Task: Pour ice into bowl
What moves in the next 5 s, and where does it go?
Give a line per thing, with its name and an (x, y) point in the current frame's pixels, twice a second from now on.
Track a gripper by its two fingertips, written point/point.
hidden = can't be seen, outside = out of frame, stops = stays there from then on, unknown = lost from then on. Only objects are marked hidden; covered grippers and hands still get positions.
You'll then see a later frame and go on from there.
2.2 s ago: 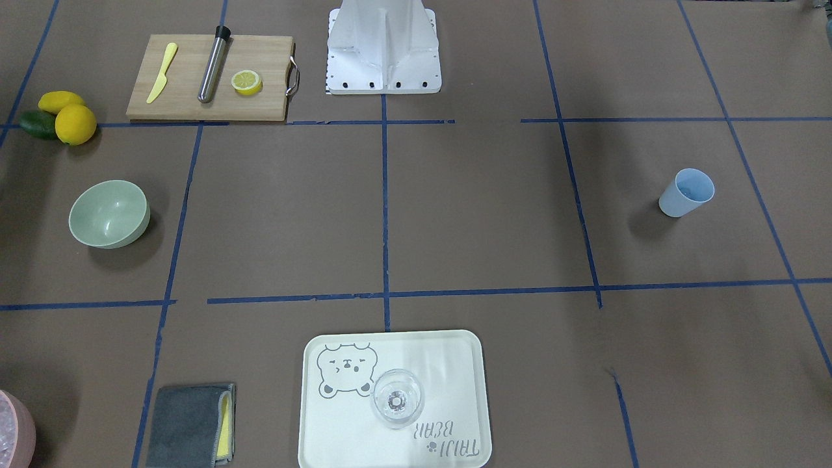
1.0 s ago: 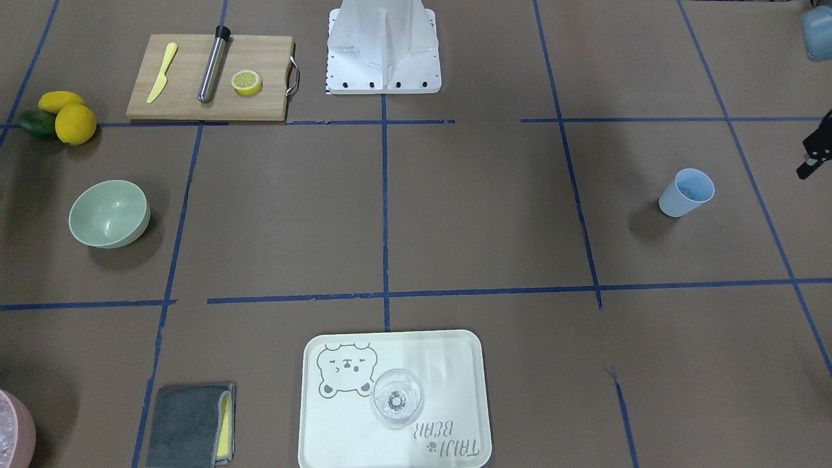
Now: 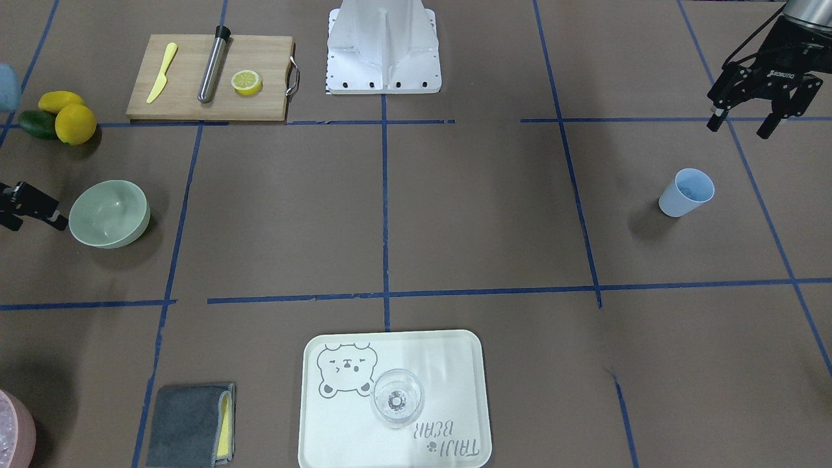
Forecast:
pale green bowl: (109, 214) (109, 214) (109, 214) (130, 207) (157, 198) (214, 188) (297, 179) (378, 169) (412, 171) (446, 173) (465, 178)
robot's left gripper: (761, 137)/(713, 131) (750, 135)/(704, 129) (748, 135)/(702, 129) (726, 139)/(682, 135) (728, 126)/(686, 122) (742, 133)/(702, 131) (717, 140)/(681, 140) (699, 159)/(661, 161) (704, 167)/(664, 170) (699, 179)/(659, 182) (688, 185)/(649, 189)
robot's right gripper: (62, 227)/(19, 228) (96, 215)/(54, 217) (101, 211)/(71, 212) (92, 209)/(90, 209) (118, 197)/(117, 198) (194, 196)/(192, 196) (291, 184)/(289, 184) (346, 168)/(344, 168) (385, 163)/(383, 163) (417, 168)/(415, 168) (435, 179)/(433, 179)

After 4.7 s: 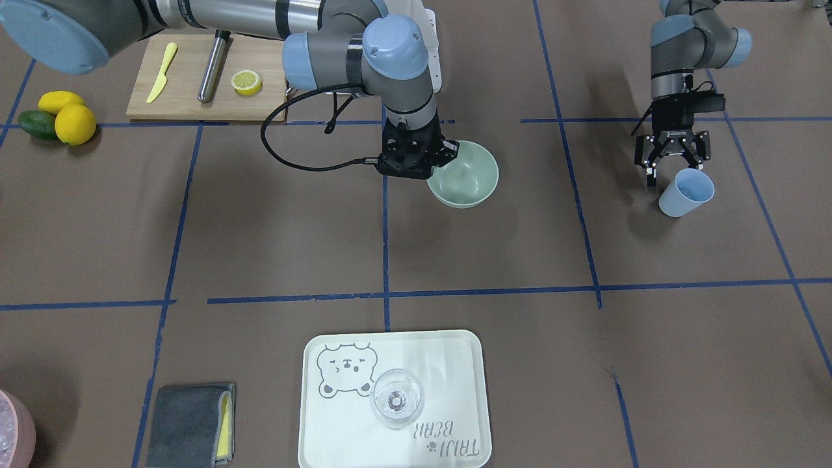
pale green bowl: (463, 174) (467, 181) (471, 187) stops
light blue cup: (686, 192) (686, 192) (686, 192) (686, 192) (692, 190) (706, 185) (665, 184) (606, 186) (547, 188) (539, 177) (537, 172)
robot's left gripper: (692, 183)/(653, 186) (692, 187)/(653, 190) (708, 192)/(668, 197) (703, 199)/(663, 203) (703, 203)/(670, 207) (717, 199)/(682, 199) (660, 212)/(622, 211) (597, 224)/(559, 223) (563, 207)/(527, 207) (560, 190)/(524, 196) (557, 180)/(528, 192)
robot's right gripper: (429, 172)/(427, 172) (436, 183)/(434, 183) (437, 183)/(436, 183) (452, 183)/(435, 180) (468, 180)/(426, 175) (421, 169)/(376, 164) (356, 169)/(311, 164) (329, 175)/(284, 171) stops

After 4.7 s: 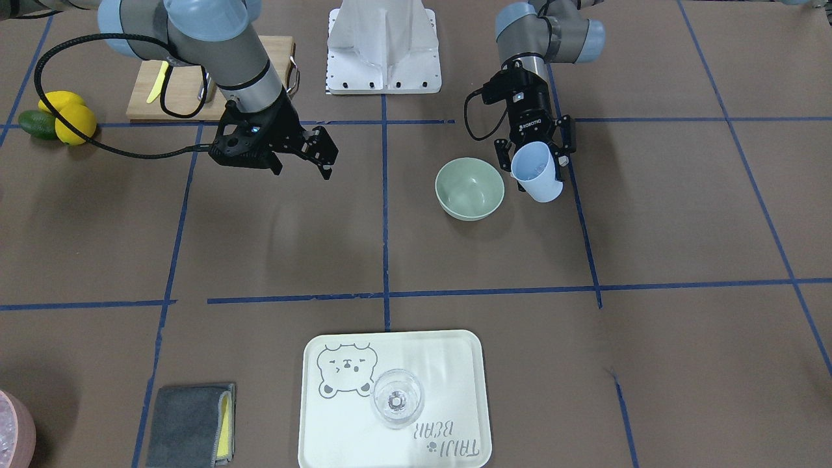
light blue cup: (537, 172) (537, 172) (537, 172) (537, 170) (538, 168) (538, 165) (537, 162) (530, 158) (519, 152) (525, 148) (559, 148)
clear ice cubes: hidden hidden hidden hidden (510, 172) (498, 179) (478, 192) (469, 198) stops
robot's left gripper: (560, 183)/(526, 192) (556, 180)/(533, 193) (550, 178)/(538, 192) (545, 175)/(541, 189) (544, 172)/(547, 186) (542, 169)/(550, 183) (541, 168)/(549, 182) (541, 156)/(546, 172) (527, 156)/(526, 167) (526, 165)/(511, 168) (565, 166)/(535, 164)
robot's right gripper: (327, 176)/(281, 172) (327, 176)/(282, 172) (327, 176)/(282, 172) (327, 176)/(282, 172) (327, 175)/(281, 172) (328, 175)/(282, 172) (328, 175)/(282, 172) (328, 175)/(282, 172) (328, 175)/(283, 171) (347, 170)/(302, 168) (402, 177)/(357, 174)

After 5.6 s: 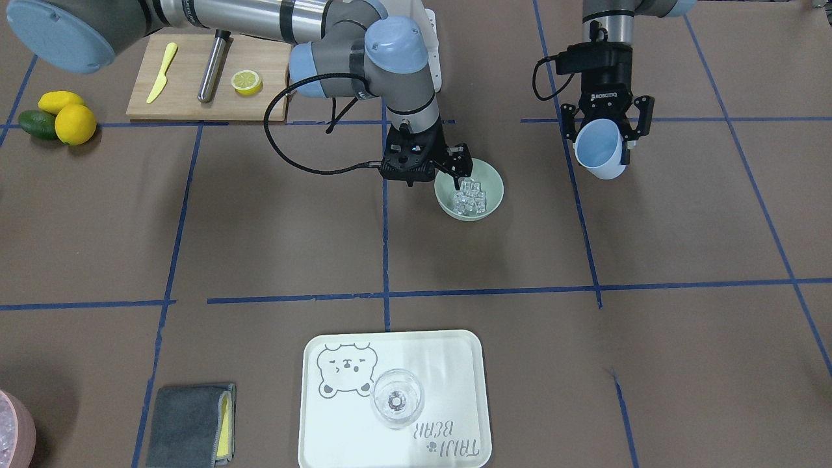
pale green bowl: (469, 190) (473, 185) (476, 180) (469, 176) (427, 170) (385, 164) (347, 163) (316, 166) (282, 170) (247, 175) (211, 179)
light blue cup: (599, 148) (627, 155) (654, 161) (676, 168) (679, 176) (681, 184) (682, 189) stops
clear ice cubes: (469, 198) (472, 192) (475, 187) (469, 182) (428, 177) (387, 172) (351, 170) (320, 174) (288, 177) (254, 182) (220, 186)
robot's left gripper: (623, 166)/(585, 166) (669, 173)/(628, 175) (674, 182)/(634, 182) (693, 184)/(654, 183) (712, 194)/(677, 196) (704, 201)/(671, 203) (691, 201)/(660, 202) (690, 201)/(659, 202) (692, 201)/(660, 203) (692, 197)/(650, 199) (695, 188)/(653, 188)
robot's right gripper: (455, 187)/(412, 184) (456, 189)/(418, 186) (448, 187)/(430, 186) (447, 175)/(445, 175) (420, 162)/(417, 162) (356, 157)/(353, 156) (301, 163)/(299, 163) (283, 168)/(280, 167) (247, 165)/(245, 165) (209, 170)/(207, 170) (175, 178)/(173, 177)

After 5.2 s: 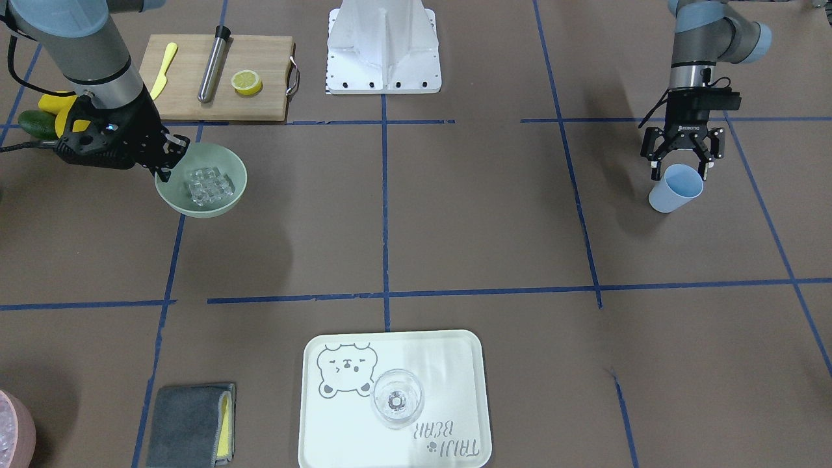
pale green bowl: (200, 181) (180, 181) (154, 183) (118, 192) (81, 200) (72, 203) stops
clear ice cubes: (209, 187) (191, 189) (167, 192) (135, 197) (102, 203) (90, 206) stops
robot's left gripper: (699, 181)/(657, 181) (700, 156)/(655, 151) (719, 151)/(669, 141) (746, 167)/(691, 153) (762, 173)/(705, 160) (771, 187)/(712, 175) (797, 185)/(741, 170) outside outside stops
robot's right gripper: (167, 179)/(165, 178) (152, 179)/(149, 179) (122, 179)/(120, 179) (64, 190)/(62, 190) (48, 196)/(38, 195) (41, 201)/outside outside outside outside outside outside

